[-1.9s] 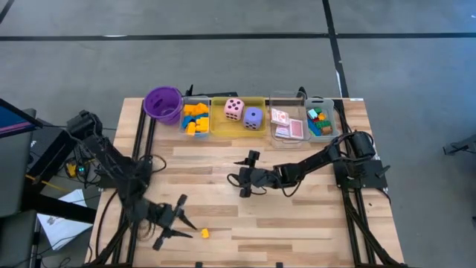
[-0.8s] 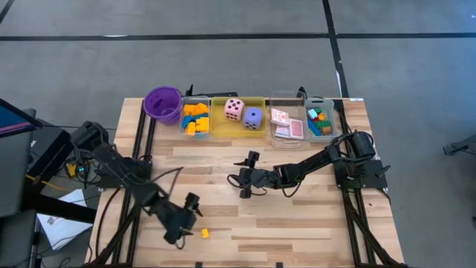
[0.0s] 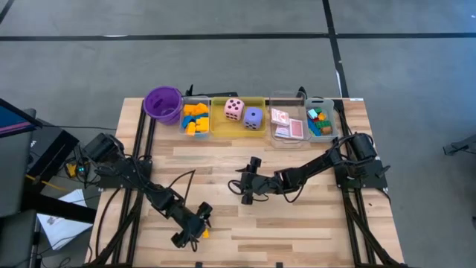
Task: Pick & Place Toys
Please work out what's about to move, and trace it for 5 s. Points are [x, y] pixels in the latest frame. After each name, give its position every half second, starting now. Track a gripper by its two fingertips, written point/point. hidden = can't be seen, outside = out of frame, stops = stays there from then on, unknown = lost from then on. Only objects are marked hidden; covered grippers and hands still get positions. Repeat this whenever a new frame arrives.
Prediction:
yellow toy brick: [205, 233] [205, 233] [207, 235] [207, 233] [207, 233] [208, 232] [208, 231] [207, 230] [210, 213] [213, 191] [215, 180]
robot's left gripper: [209, 228]/[198, 242] [209, 229]/[201, 238] [205, 232]/[202, 236] [204, 235]/[203, 236] [206, 231]/[203, 243] [207, 229]/[210, 241] [205, 223]/[208, 232] [204, 224]/[206, 231] [213, 221]/[212, 226] [215, 189]/[215, 194] [214, 178]/[214, 181]
robot's right gripper: [233, 182]/[236, 171] [233, 182]/[236, 171] [233, 183]/[236, 172] [233, 183]/[236, 172] [233, 184]/[236, 173] [232, 183]/[236, 173] [232, 181]/[237, 171] [233, 181]/[237, 171] [232, 183]/[236, 173] [229, 200]/[229, 189] [218, 185]/[221, 172]

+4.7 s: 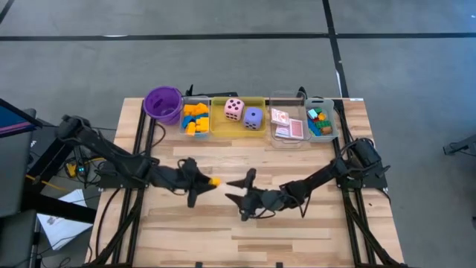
yellow toy brick: [214, 182] [216, 179] [218, 177] [220, 175] [220, 176] [219, 178] [220, 192] [237, 231] [243, 235] stops
robot's left gripper: [215, 182]/[216, 186] [214, 178]/[214, 181] [219, 174]/[220, 178] [222, 175]/[223, 179] [222, 176]/[222, 180] [222, 177]/[222, 181] [213, 177]/[212, 183] [201, 172]/[201, 177] [216, 203]/[213, 212] [235, 210]/[231, 225] [238, 218]/[230, 233]
robot's right gripper: [226, 193]/[227, 183] [216, 184]/[220, 169] [216, 184]/[220, 169] [216, 184]/[220, 169] [217, 184]/[220, 170] [218, 180]/[219, 173] [220, 173]/[221, 168] [226, 166]/[226, 165] [240, 174]/[246, 163] [247, 167]/[256, 154] [248, 170]/[256, 157]

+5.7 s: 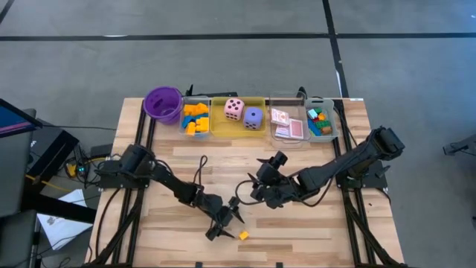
yellow toy brick: [243, 235] [243, 235] [243, 235] [245, 230] [245, 220] [237, 197] [231, 178] [233, 176] [236, 177] [241, 179] [245, 182]
robot's left gripper: [243, 224]/[234, 238] [247, 228]/[238, 241] [248, 229]/[240, 242] [246, 233]/[242, 239] [247, 218]/[244, 224] [235, 182]/[233, 189] [235, 178]/[233, 183] [236, 175]/[234, 180] [237, 173]/[236, 179] [246, 177]/[245, 182] [249, 184]/[247, 188]
robot's right gripper: [248, 171]/[257, 159] [248, 172]/[257, 159] [248, 172]/[257, 159] [248, 172]/[257, 159] [249, 173]/[257, 160] [249, 185]/[256, 170] [246, 192]/[250, 176] [244, 190]/[249, 175] stops

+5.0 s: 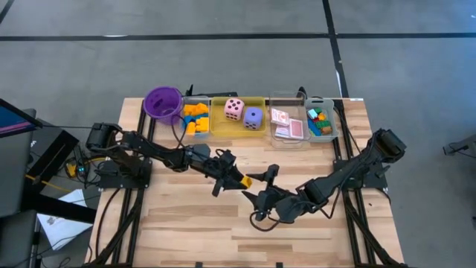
yellow toy brick: [245, 182] [244, 186] [245, 187] [244, 188] [255, 174] [304, 126] hidden hidden hidden hidden hidden
robot's left gripper: [249, 184]/[247, 188] [247, 187]/[246, 191] [248, 188]/[246, 192] [248, 188]/[246, 193] [234, 169]/[229, 179] [215, 148]/[215, 160] [208, 142]/[210, 153] [208, 143]/[210, 154] [208, 143]/[210, 154] [203, 153]/[202, 166] [194, 160]/[190, 173]
robot's right gripper: [242, 189]/[246, 174] [241, 195]/[243, 179] [240, 196]/[242, 179] [241, 191]/[242, 183] [246, 182]/[250, 174] [296, 126]/[304, 121] [323, 114]/[331, 112] [321, 115]/[333, 114] [319, 125]/[333, 123] [290, 169]/[296, 154] [286, 187]/[289, 172]

